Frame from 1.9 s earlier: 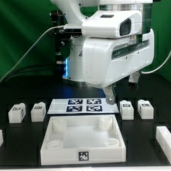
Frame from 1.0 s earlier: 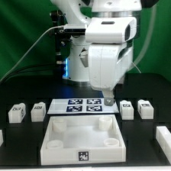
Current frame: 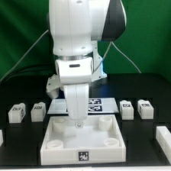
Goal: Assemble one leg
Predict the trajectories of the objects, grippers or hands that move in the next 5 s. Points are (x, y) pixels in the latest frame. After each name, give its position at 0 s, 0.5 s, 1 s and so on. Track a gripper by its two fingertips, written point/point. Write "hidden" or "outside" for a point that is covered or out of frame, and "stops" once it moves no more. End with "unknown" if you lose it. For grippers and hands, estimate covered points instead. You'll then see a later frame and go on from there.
white square tabletop: (83, 139) (84, 140) (84, 141) (90, 143) (104, 146) (118, 149) (127, 150) stops
gripper: (79, 126)/(77, 114) (79, 128)/(79, 120) (79, 125)/(79, 124) (79, 125)/(79, 124) (98, 128)/(97, 127) (117, 132)/(117, 131) (117, 132)/(116, 131) (118, 139)/(115, 125) (117, 140)/(114, 125) (116, 128)/(117, 115) (135, 111)/(152, 102)

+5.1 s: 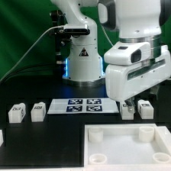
white table leg with tags: (146, 109) (146, 109) (146, 109) (146, 109) (146, 109) (146, 109) (146, 109) (150, 109) (150, 109) (149, 94) (150, 82)
gripper: (134, 111)/(152, 102) (137, 108)/(163, 104) (138, 105)/(164, 102) (139, 102)/(165, 101) (141, 105)/(167, 105) (139, 107)/(164, 107) (139, 109)/(163, 109) (146, 109)/(156, 109) (146, 109)/(156, 109) (143, 94)/(155, 92) (143, 79)/(156, 77)

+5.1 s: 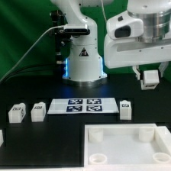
white table leg with tags: (150, 80) (158, 75) (164, 82) (165, 101) (161, 128) (161, 135) (163, 139) (162, 139) stops
gripper: (143, 78)/(155, 76) (151, 70)/(168, 67) (151, 71)/(167, 69) (152, 105)/(169, 102) (152, 121)/(169, 118) (153, 127)/(169, 124) (154, 132)/(169, 130) (153, 133)/(169, 131) (144, 136)/outside (143, 136)/outside (144, 124)/outside

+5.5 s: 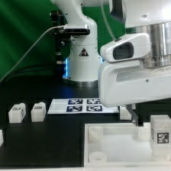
gripper: (143, 125)/outside (144, 134)/outside (154, 132)/(169, 129) (156, 131)/outside (160, 131)/(165, 137) (155, 129)/outside (149, 130)/outside (142, 138)/outside (150, 136)/(168, 136) (157, 132)/(169, 138) (159, 133)/(162, 139)

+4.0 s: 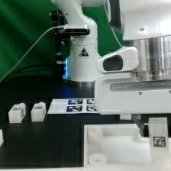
white table leg with tags: (159, 141) (160, 141) (162, 141) (162, 141) (162, 141) stops
gripper: (150, 136)/(168, 136) (157, 132)/(169, 138) (159, 133)/(162, 139) (155, 128)/outside (146, 131)/outside (147, 134)/outside (156, 133)/outside (158, 131)/(165, 138) (160, 130)/(165, 140) (151, 128)/outside (141, 134)/outside

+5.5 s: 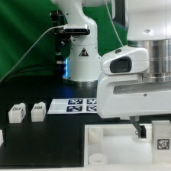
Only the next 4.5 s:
white square tabletop: (127, 150) (126, 150) (127, 150) (127, 150) (127, 150) (127, 150) (127, 150) (126, 150) (127, 150) (125, 147)
gripper: (143, 137)/outside (152, 133)/(169, 137) (161, 132)/(165, 140) (163, 132)/(163, 140) (155, 129)/outside (146, 132)/outside (140, 139)/outside (152, 137)/(169, 139) (158, 135)/(168, 142) (165, 136)/(164, 143)

